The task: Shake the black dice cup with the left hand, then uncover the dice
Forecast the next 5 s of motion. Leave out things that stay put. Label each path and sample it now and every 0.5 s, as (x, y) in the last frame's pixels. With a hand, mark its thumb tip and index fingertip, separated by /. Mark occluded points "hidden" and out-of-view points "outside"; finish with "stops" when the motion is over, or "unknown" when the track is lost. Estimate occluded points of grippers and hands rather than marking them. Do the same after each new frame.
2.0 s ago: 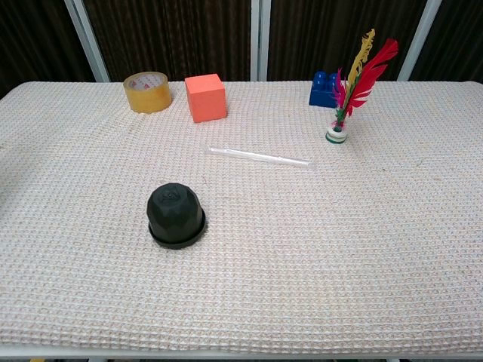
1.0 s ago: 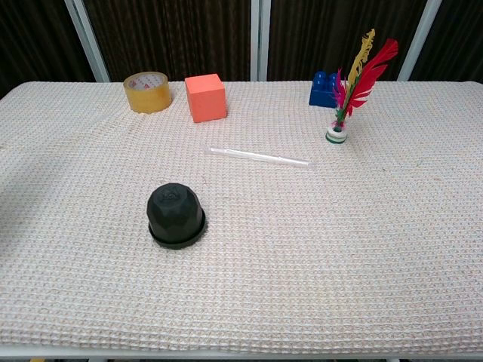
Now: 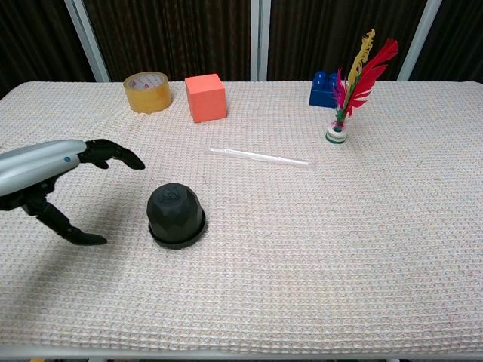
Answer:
black dice cup cover: (175, 213) (175, 213) (175, 213) (177, 213) (176, 213) (175, 212) (172, 205) (163, 181) (142, 113) (127, 2) (113, 6)
black dice cup tray: (177, 225) (177, 225) (177, 225) (177, 225) (177, 225) (177, 225) (175, 217) (168, 193) (148, 124) (131, 6) (119, 12)
left robot hand: (106, 241)/(143, 167) (132, 249)/(166, 182) (154, 254)/(189, 189) (164, 257)/(198, 191) (169, 255)/(202, 191) (172, 252)/(204, 189) (171, 242)/(199, 184) (163, 218)/(186, 166) (145, 148)/(165, 98) (135, 27)/(152, 0) (121, 36)/(137, 0)

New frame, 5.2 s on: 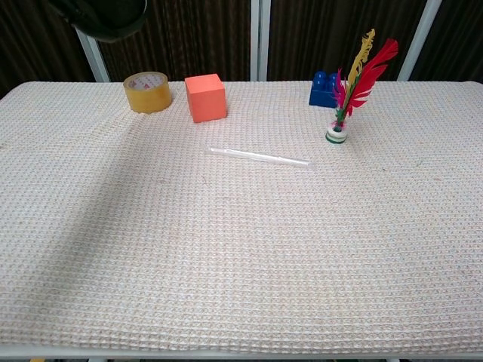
black dice cup cover: (108, 8) (156, 88) (148, 79) (123, 59) (143, 101) (124, 94) (134, 94) (171, 106) (162, 119) (160, 130) (161, 155)
black dice cup tray: (114, 14) (160, 104) (153, 94) (128, 74) (147, 115) (128, 107) (138, 108) (174, 120) (165, 133) (164, 144) (165, 167)
left robot hand: (115, 39)/(131, 0) (155, 129)/(177, 67) (149, 118)/(169, 59) (126, 97)/(143, 38) (144, 138)/(161, 79) (126, 128)/(139, 76) (134, 129)/(149, 75) (166, 144)/(190, 81) (158, 155)/(179, 97) (159, 166)/(177, 110) (161, 187)/(177, 137)

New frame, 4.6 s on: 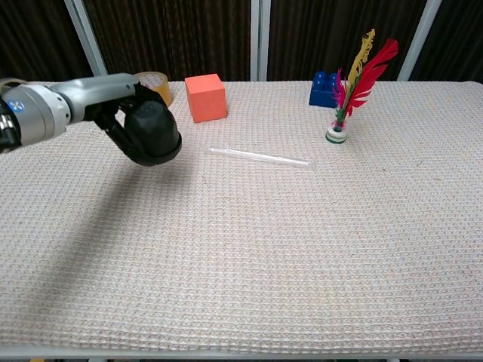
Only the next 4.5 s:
black dice cup cover: (151, 129) (164, 161) (146, 170) (146, 170) (145, 170) (149, 167) (146, 144) (118, 133) (109, 137) (109, 139)
black dice cup tray: (155, 143) (168, 173) (149, 184) stops
left robot hand: (152, 164)/(167, 110) (164, 193)/(180, 143) (155, 196)/(183, 152) (149, 185)/(178, 147) (144, 181)/(171, 144) (146, 176)/(171, 139) (143, 153)/(168, 115) (109, 136)/(128, 93) (88, 115)/(102, 67) outside

